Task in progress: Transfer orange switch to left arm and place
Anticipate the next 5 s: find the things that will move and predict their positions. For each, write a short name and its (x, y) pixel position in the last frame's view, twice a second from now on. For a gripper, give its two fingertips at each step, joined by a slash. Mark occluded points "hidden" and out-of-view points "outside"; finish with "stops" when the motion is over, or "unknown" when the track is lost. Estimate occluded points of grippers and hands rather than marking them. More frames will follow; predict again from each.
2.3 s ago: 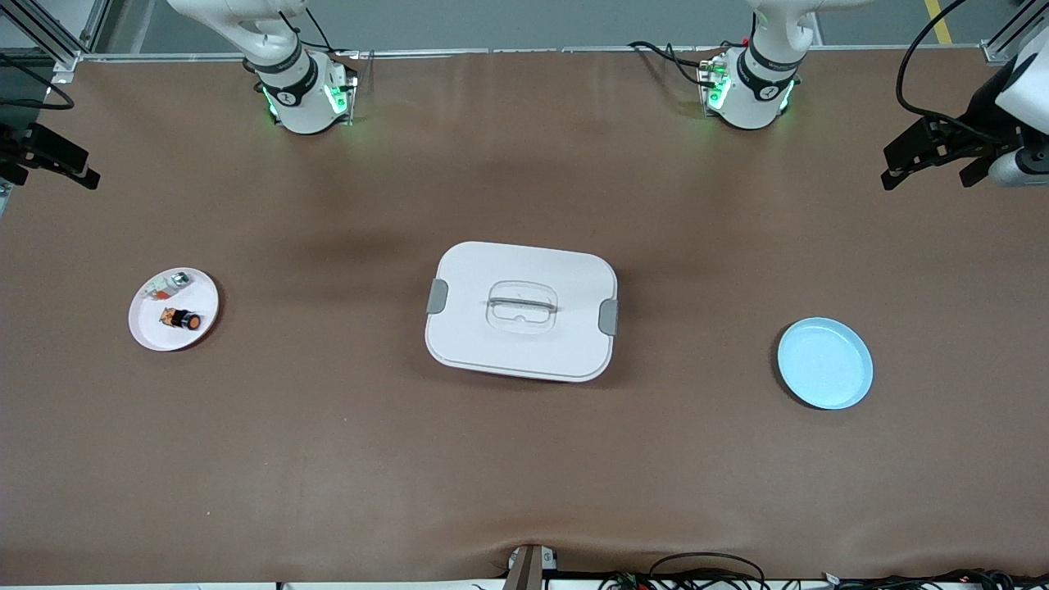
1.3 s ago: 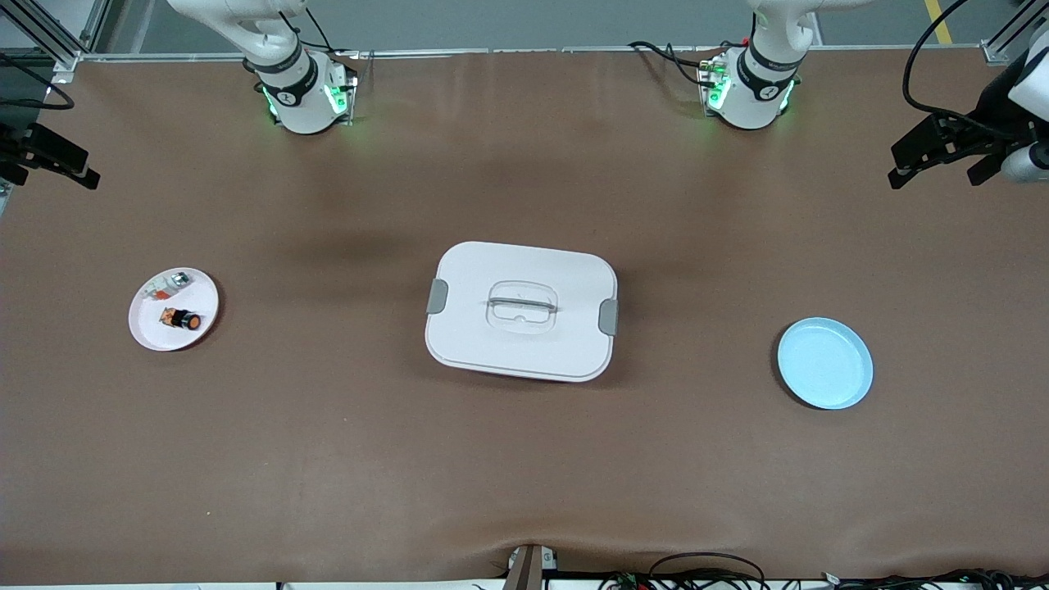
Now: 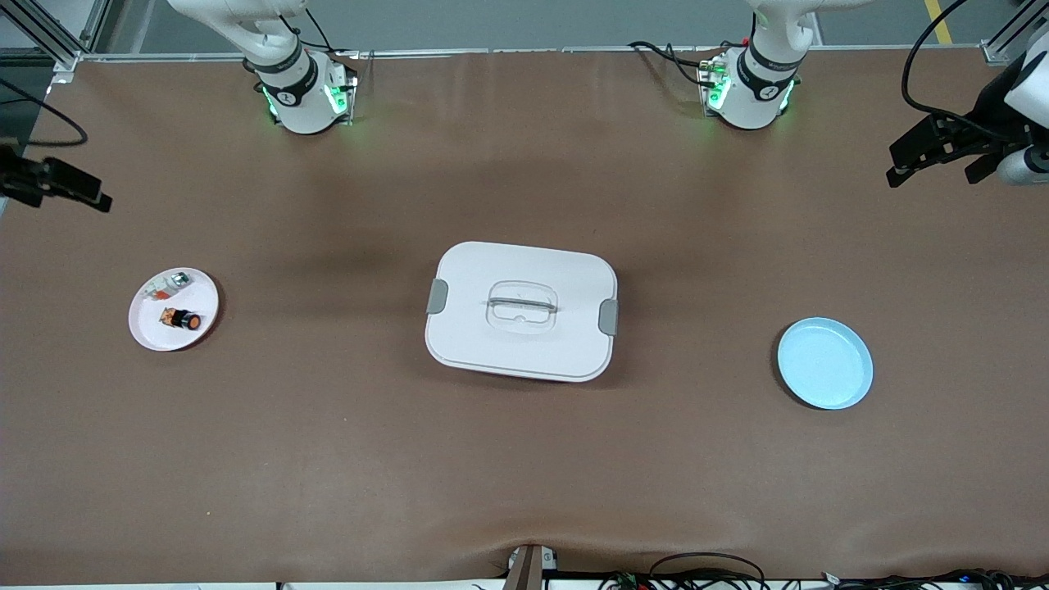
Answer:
robot's right gripper: (44, 201)/(107, 206) (70, 242)/(127, 249) (47, 259)/(102, 270) (59, 272)/(108, 283) (61, 273)/(106, 283) (107, 282)/(146, 292) (131, 300)/(168, 310) (149, 309)/(184, 318) (157, 313)/(193, 321) stops

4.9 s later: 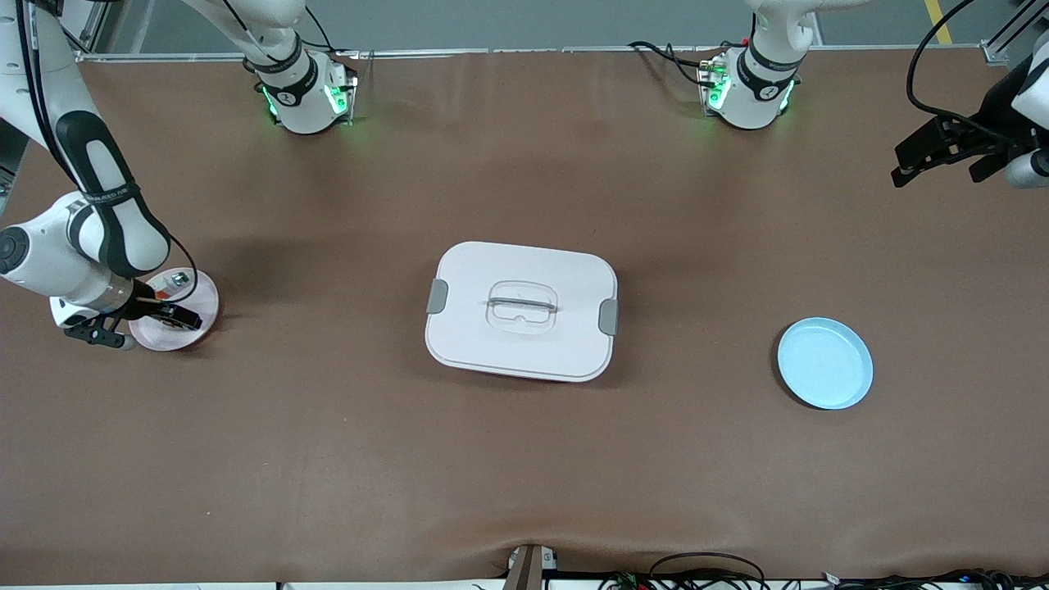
orange and black switch: (180, 318) (180, 318) (172, 313) (177, 307) (200, 299) (249, 295) (300, 286) (351, 285) (401, 299) (449, 302) (488, 286)
robot's left gripper: (898, 181)/(969, 176) (898, 181)/(969, 176) (898, 181)/(969, 176) (898, 181)/(970, 176) (882, 177)/(952, 175) (791, 158)/(857, 171) (691, 144)/(748, 172) (634, 154)/(681, 186) (588, 148)/(635, 180) (554, 185)/(587, 207) (543, 212)/(572, 230)
robot's right gripper: (160, 315)/(195, 324) (167, 318)/(193, 324) (160, 310)/(185, 317) (157, 300)/(183, 312) (189, 289)/(213, 308) (245, 285)/(267, 310) (298, 278)/(317, 310) (351, 266)/(365, 305) (408, 284)/(413, 329) (456, 294)/(453, 341) (493, 274)/(489, 322)

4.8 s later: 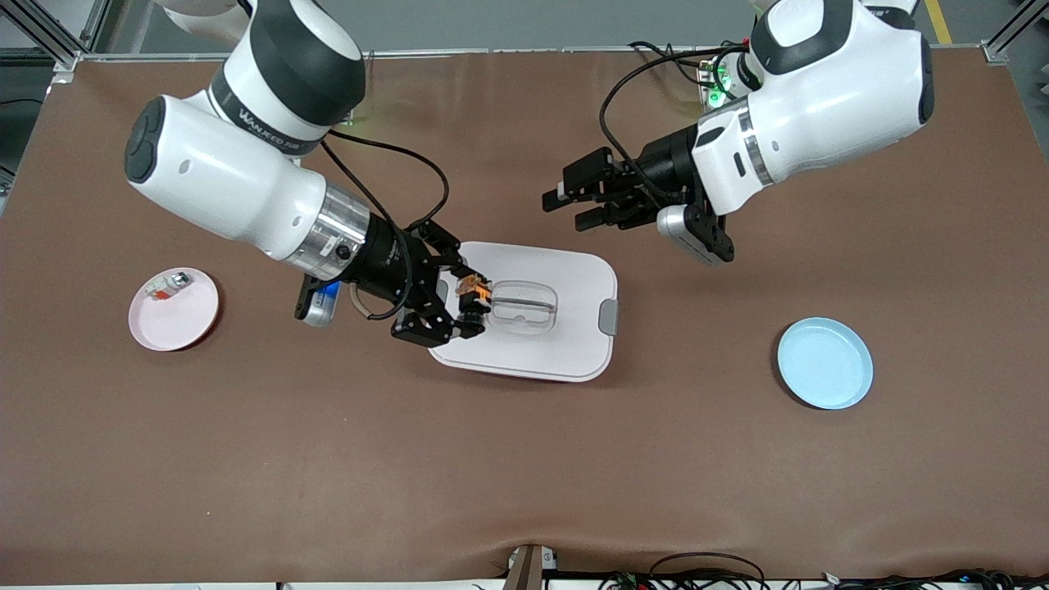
orange and black switch: (474, 297) (508, 271) (520, 257) (528, 252) (531, 255) (536, 259) (564, 277) (592, 296) (640, 311) (713, 322) (787, 333)
robot's left gripper: (545, 203)/(575, 222) (544, 227)/(572, 246) (529, 254)/(557, 274) (524, 252)/(551, 272) (525, 259)/(549, 277) (525, 266)/(543, 278) (526, 268)/(541, 278) (547, 280)/(564, 291) (655, 309)/(673, 317) (734, 322)/(753, 328) (801, 330)/(820, 336)
robot's right gripper: (479, 284)/(475, 332) (512, 259)/(509, 307) (534, 242)/(531, 289) (537, 240)/(534, 287) (542, 244)/(539, 291) (545, 245)/(541, 293) (545, 246)/(541, 294) (543, 241)/(537, 305) (517, 253)/(518, 313) (408, 264)/(432, 315) (292, 282)/(333, 320)

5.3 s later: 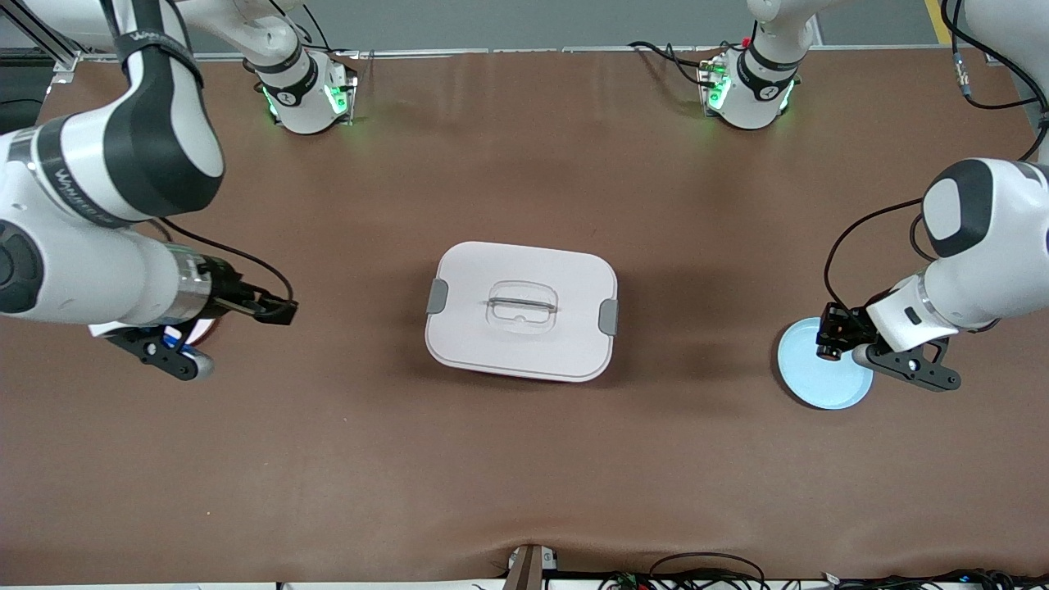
orange and black switch: (829, 339) (847, 351) (847, 354) (847, 357) (837, 362) (828, 365) stops
robot's left gripper: (821, 340)/(839, 346) (839, 347)/(855, 357) (848, 350)/(861, 364) (840, 349)/(849, 364) (837, 356)/(845, 371) (820, 355)/(833, 381) (830, 354)/(853, 396) (852, 354)/(882, 399) (879, 339)/(924, 380) (882, 333)/(936, 369) (877, 319)/(939, 345)
robot's right gripper: (240, 280)/(292, 306) (155, 279)/(212, 289) (119, 283)/(178, 287) (116, 282)/(174, 287) (125, 283)/(184, 286) (120, 282)/(179, 287) (135, 278)/(194, 289) (116, 278)/(176, 286) (101, 271)/(163, 280) (73, 269)/(132, 282) (101, 270)/(167, 279)

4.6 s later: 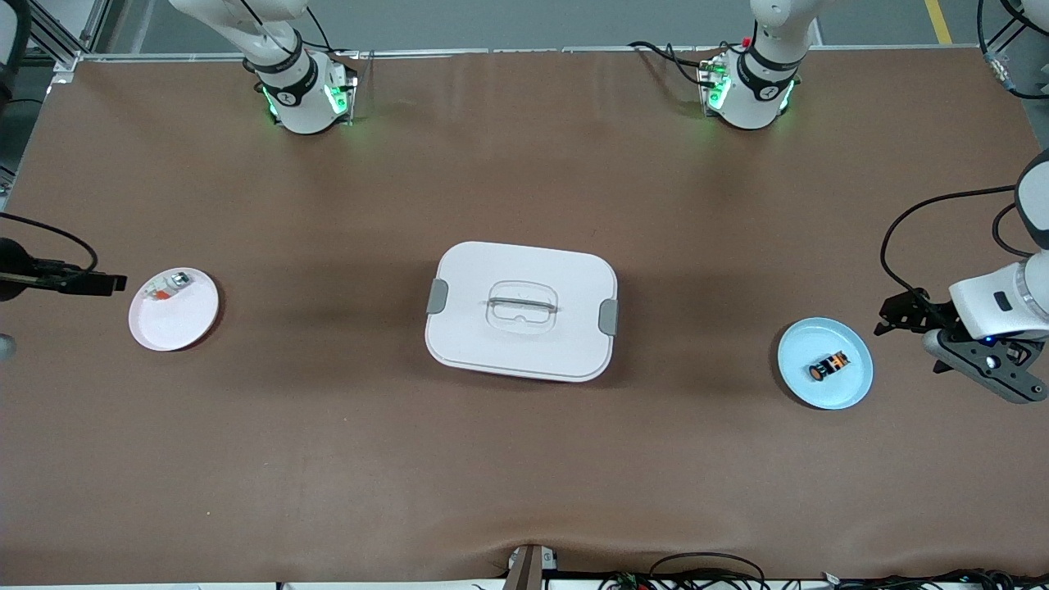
robot's left gripper: (881, 332)/(935, 366) (877, 317)/(940, 340) (884, 293)/(953, 309) (885, 263)/(955, 278) (865, 220)/(937, 229) (855, 188)/(927, 195) (856, 179)/(928, 186) (869, 181)/(941, 187) (876, 195)/(949, 198) (870, 195)/(942, 199) (867, 190)/(939, 195)
robot's right gripper: (66, 268)/(124, 282) (111, 268)/(179, 277) (114, 260)/(182, 271) (108, 252)/(178, 264) (82, 226)/(153, 239) (64, 229)/(124, 246) (76, 232)/(135, 248) (74, 224)/(132, 238) (73, 213)/(130, 226) (73, 207)/(129, 220) (71, 200)/(127, 213)

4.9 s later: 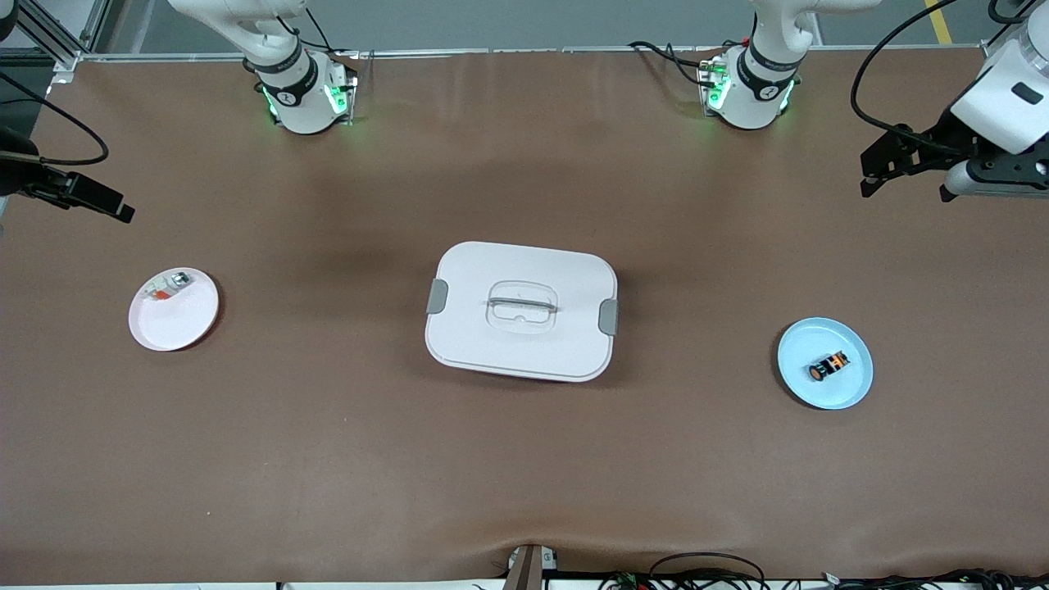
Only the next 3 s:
robot's right gripper: (73, 203)/(129, 215) (61, 191)/(119, 201) (50, 195)/(117, 198) stops

